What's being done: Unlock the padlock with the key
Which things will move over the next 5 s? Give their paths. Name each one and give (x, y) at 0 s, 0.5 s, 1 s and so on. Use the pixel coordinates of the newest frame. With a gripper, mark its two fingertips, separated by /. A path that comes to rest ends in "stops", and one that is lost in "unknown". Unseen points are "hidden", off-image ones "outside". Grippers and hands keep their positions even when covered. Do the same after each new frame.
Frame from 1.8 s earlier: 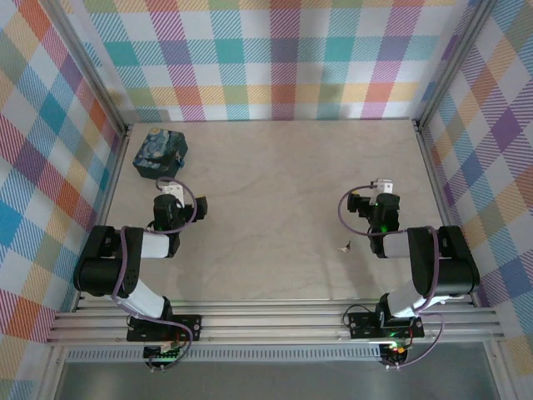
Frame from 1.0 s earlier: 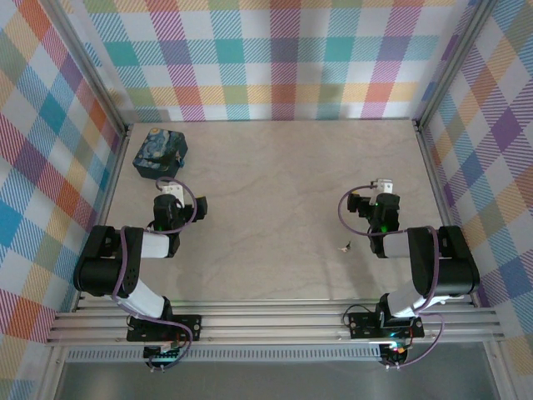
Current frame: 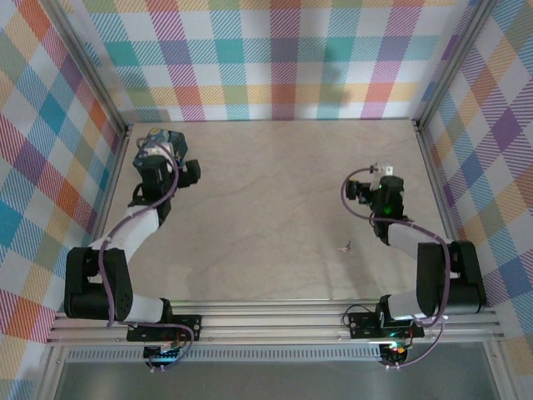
blue painted tin box: (161, 153) (162, 155) (163, 157) (178, 164) (224, 183) (240, 193) (241, 194) (248, 190) (252, 187) (257, 185) (261, 181)
small blue padlock: (181, 163) (181, 163) (181, 164) (197, 169) (245, 188) (260, 203) (261, 204) (255, 207) (253, 208) (259, 205) (266, 201)
robot's left gripper: (162, 168)/(191, 163) (168, 139)/(187, 131) (163, 149)/(179, 139) (175, 158)/(191, 149) (234, 175)/(251, 173) (211, 179)/(230, 176) (221, 215)/(234, 206) (224, 196)/(234, 187) (220, 183)/(232, 175) (234, 193)/(245, 186) (238, 191)/(251, 184)
robot's right gripper: (354, 180)/(382, 181) (336, 166)/(360, 173) (311, 176)/(334, 182) (305, 179)/(327, 185) (311, 178)/(335, 185) (299, 162)/(321, 170) (247, 159)/(267, 158) (260, 180)/(274, 179) (266, 181)/(284, 182) (268, 175)/(283, 178) (268, 167)/(287, 170)

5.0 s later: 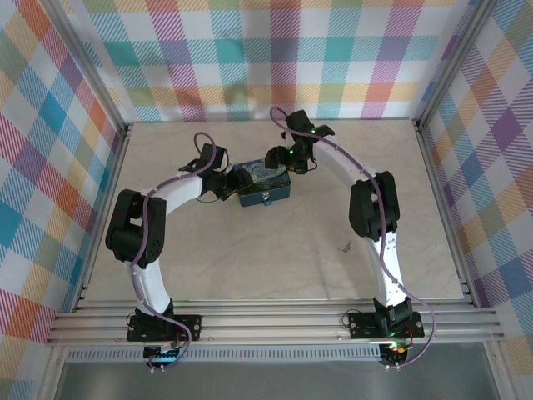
small silver keys on a ring: (346, 248) (346, 248) (346, 248) (346, 248) (346, 249) (345, 252) hidden (294, 208) (286, 206) (277, 205) (276, 204)
robot's left gripper: (238, 191)/(251, 184) (233, 184)/(249, 179) (272, 206)/(288, 207) (273, 208)/(290, 209) (273, 208)/(289, 210) (273, 208)/(289, 210) (249, 204)/(265, 200) (258, 194)/(266, 186) (272, 197)/(278, 186) (278, 203)/(282, 190) (278, 195)/(278, 195)
robot's right gripper: (269, 167)/(287, 171) (306, 180)/(327, 183) (340, 245)/(353, 251) (340, 241)/(349, 245) (341, 246)/(353, 252) (346, 249)/(347, 249) (328, 223)/(329, 223) (296, 203)/(296, 203) (283, 203)/(283, 203) stops

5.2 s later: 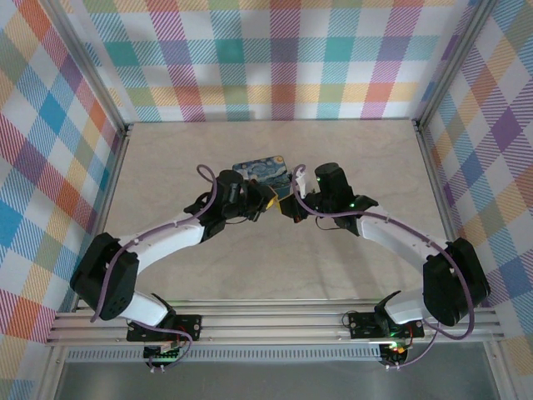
small silver keys on a ring: (276, 204) hidden (273, 189) (277, 193) (280, 188) (276, 190) (272, 192) stops
robot's left gripper: (275, 194)/(275, 194) (266, 175)/(266, 175) (283, 177)/(283, 177) (285, 181)/(285, 181) (287, 176)/(287, 176) (286, 178)/(286, 178) (284, 176)/(286, 177) (269, 172)/(274, 174) (271, 183)/(274, 184) (275, 186)/(278, 186) (275, 192)/(278, 193)
robot's right gripper: (278, 204)/(280, 203) (286, 206)/(292, 202) (283, 202)/(284, 198) (284, 197)/(285, 192) (281, 189)/(283, 186) (279, 186)/(279, 185) (279, 186)/(279, 186) (280, 189)/(280, 189) stops

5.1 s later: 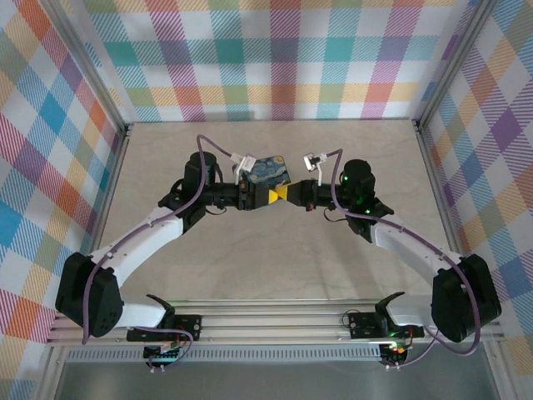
small silver keys on a ring: (275, 195) (273, 194) (272, 194) (273, 192) (274, 192) (274, 194) (274, 201) (275, 215) stops
robot's left gripper: (275, 196)/(277, 197) (275, 200)/(275, 200) (272, 197)/(272, 197) (271, 197)/(271, 197) (271, 197)/(271, 197) (272, 197)/(272, 197) (264, 200)/(269, 204) (259, 192)/(265, 201) (275, 201)/(279, 209) (278, 203)/(282, 211) (282, 212)/(282, 213)
robot's right gripper: (279, 190)/(279, 190) (278, 190)/(279, 190) (288, 185)/(290, 184) (282, 206)/(289, 194) (268, 205)/(274, 192) (268, 196)/(268, 196) (272, 197)/(272, 197) (278, 218)/(278, 218) (278, 221)/(278, 221) stops

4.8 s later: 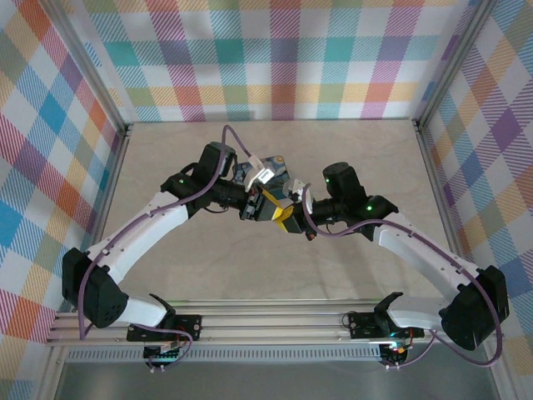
small silver keys on a ring: (274, 218) (271, 210) (273, 188) (277, 178) (281, 179) (281, 186) (287, 205) (288, 212) (286, 214) (285, 209) (285, 200)
robot's left gripper: (280, 208)/(282, 212) (279, 206)/(279, 206) (271, 183)/(271, 183) (274, 173)/(274, 173) (278, 174)/(278, 174) (277, 178)/(278, 178) (261, 193)/(267, 198) (279, 203)/(282, 209) (287, 209)/(287, 210) (283, 203)/(283, 203) (280, 188)/(280, 188)
robot's right gripper: (277, 223)/(277, 223) (279, 220)/(282, 212) (287, 188)/(292, 186) (286, 179)/(288, 179) (283, 178)/(284, 178) (282, 181)/(282, 181) (292, 199)/(292, 199) (293, 211)/(293, 211) (291, 210)/(291, 210) (283, 198)/(292, 192) (285, 185)/(294, 187)

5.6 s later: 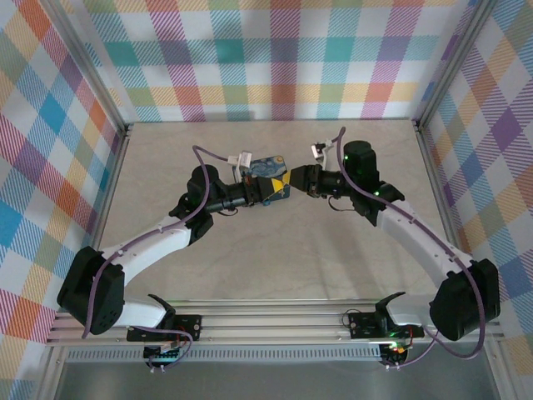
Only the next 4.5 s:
small silver keys on a ring: (284, 188) (282, 193) (287, 197) (287, 198) (287, 198) (289, 197) (289, 196) (289, 198) (284, 199) hidden
robot's left gripper: (280, 184)/(280, 184) (276, 189)/(280, 187) (273, 193)/(276, 194) (284, 193)/(286, 195) (286, 194)/(288, 195) (287, 192)/(288, 193) (288, 193)/(289, 194) (288, 194)/(288, 194) (276, 200)/(276, 200) (221, 197)/(221, 197)
robot's right gripper: (284, 179)/(288, 181) (284, 183)/(284, 184) (290, 187)/(290, 187) (288, 189)/(288, 189) (290, 188)/(290, 188) (288, 186)/(289, 186) (289, 184)/(289, 184) (288, 185)/(288, 185) (288, 177)/(298, 175) (281, 162)/(296, 163)

